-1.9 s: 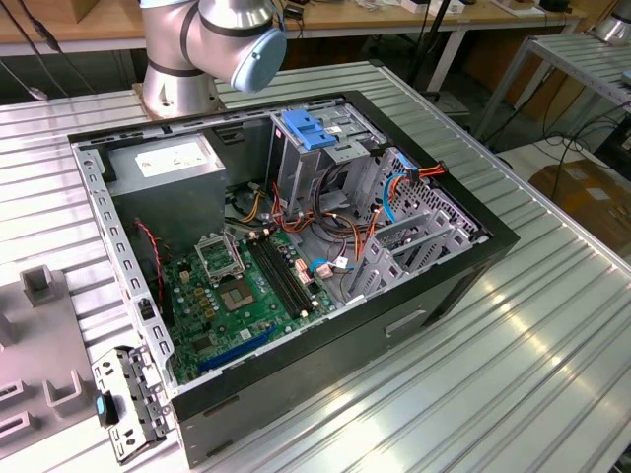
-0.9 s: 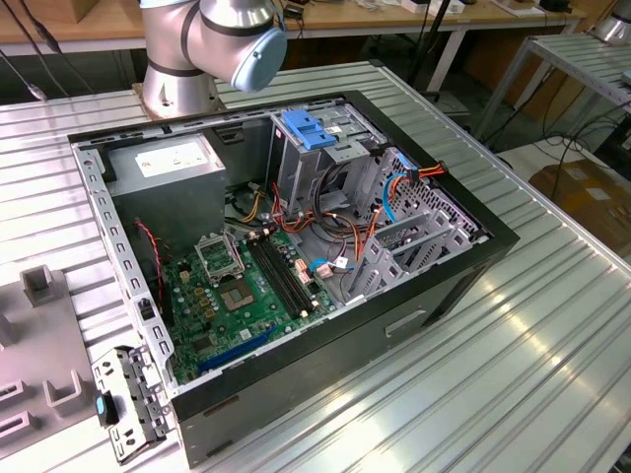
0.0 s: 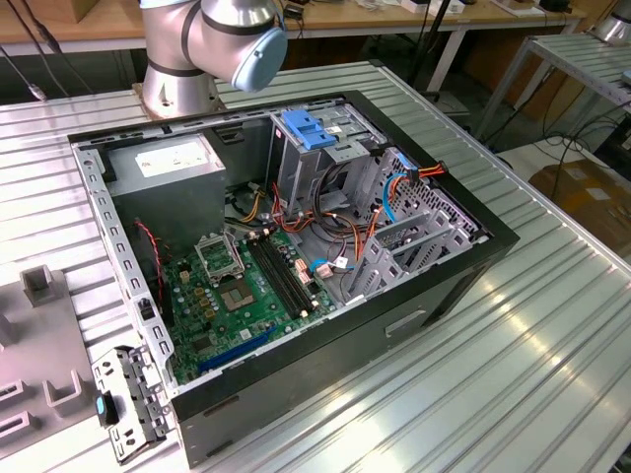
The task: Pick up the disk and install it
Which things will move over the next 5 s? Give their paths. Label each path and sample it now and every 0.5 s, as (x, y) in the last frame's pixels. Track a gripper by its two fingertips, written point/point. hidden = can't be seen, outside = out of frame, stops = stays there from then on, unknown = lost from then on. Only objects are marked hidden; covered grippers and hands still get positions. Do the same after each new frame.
hard drive in blue caddy: hidden hidden hidden hidden hidden hidden hidden (1, 166) (3, 160) (5, 154) (7, 148)

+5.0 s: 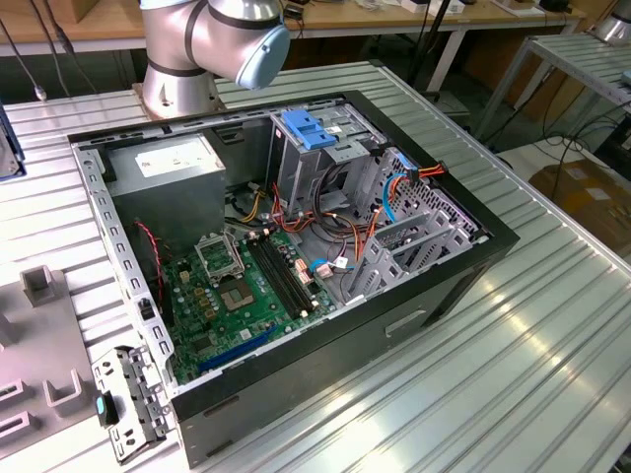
hard drive in blue caddy: (7, 148) (9, 140) (11, 130) (12, 120) (14, 112) (15, 108) (16, 106) (17, 103) (20, 104) (23, 105) (27, 107)

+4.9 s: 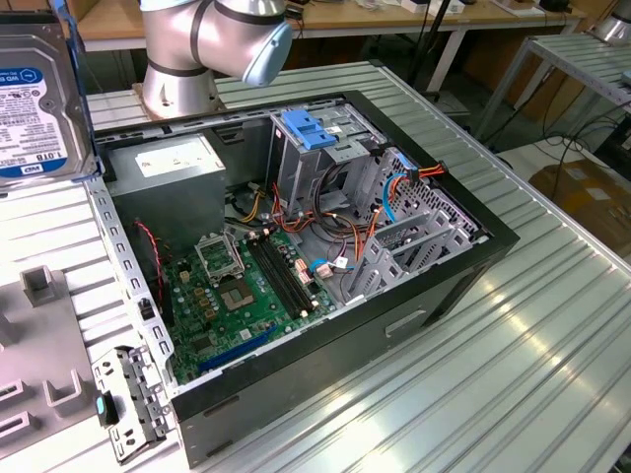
hard drive in blue caddy: (26, 106) (33, 108) (41, 108) (51, 107) (76, 106) (91, 106) (106, 105) (119, 104) (133, 103) (148, 102) (164, 102)
gripper: outside outside outside outside (3, 67)/(9, 88) (36, 66)/(43, 86) (52, 65)/(60, 86) (66, 65)/(75, 85) (82, 64)/(91, 84) (97, 64)/(107, 84) (112, 67)/(122, 87)

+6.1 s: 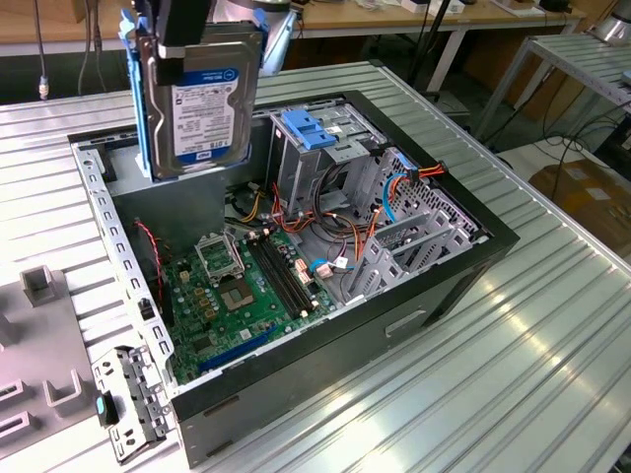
hard drive in blue caddy: (198, 102) (223, 99) (238, 98) (245, 98) (245, 98) (246, 100) (249, 104) (252, 107) (258, 115) (264, 122) (269, 130)
gripper: (156, 65)/(168, 84) (180, 63)/(192, 81) (202, 62)/(215, 79) (209, 61)/(222, 78) (210, 61)/(223, 78) (210, 61)/(223, 78) (212, 64)/(225, 81) (217, 70)/(230, 88) (224, 79)/(238, 98) (229, 85)/(243, 104) (234, 91)/(249, 111)

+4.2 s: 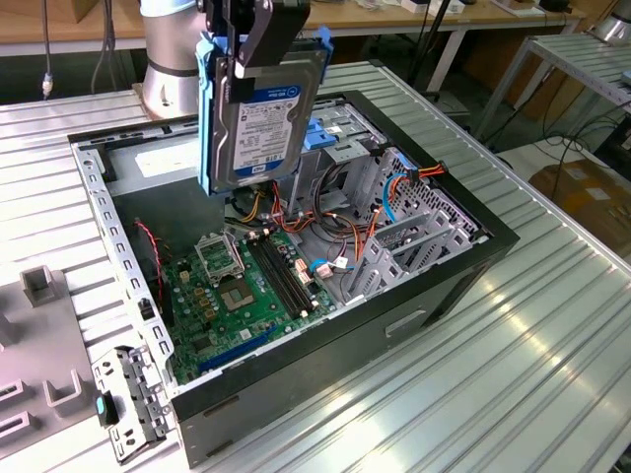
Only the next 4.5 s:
hard drive in blue caddy: (260, 118) (266, 125) (272, 134) (280, 144) (288, 153) (300, 151) (312, 150) (324, 149) (338, 145) (344, 150)
gripper: (226, 81)/(240, 100) (231, 87)/(245, 106) (237, 95)/(252, 115) (246, 105)/(262, 126) (255, 114)/(271, 135) (271, 115)/(288, 136) (287, 113)/(304, 133) (299, 110)/(316, 130) (312, 108)/(329, 128) (318, 111)/(335, 131)

